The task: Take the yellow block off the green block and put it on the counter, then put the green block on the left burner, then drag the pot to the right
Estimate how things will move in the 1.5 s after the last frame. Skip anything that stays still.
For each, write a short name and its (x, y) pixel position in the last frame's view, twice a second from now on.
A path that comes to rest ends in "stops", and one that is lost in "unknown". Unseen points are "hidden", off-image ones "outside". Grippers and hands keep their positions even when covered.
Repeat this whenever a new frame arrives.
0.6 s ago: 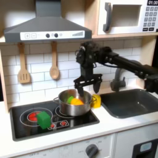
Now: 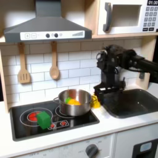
gripper: (109, 100) (115, 106) (118, 107) (118, 108)

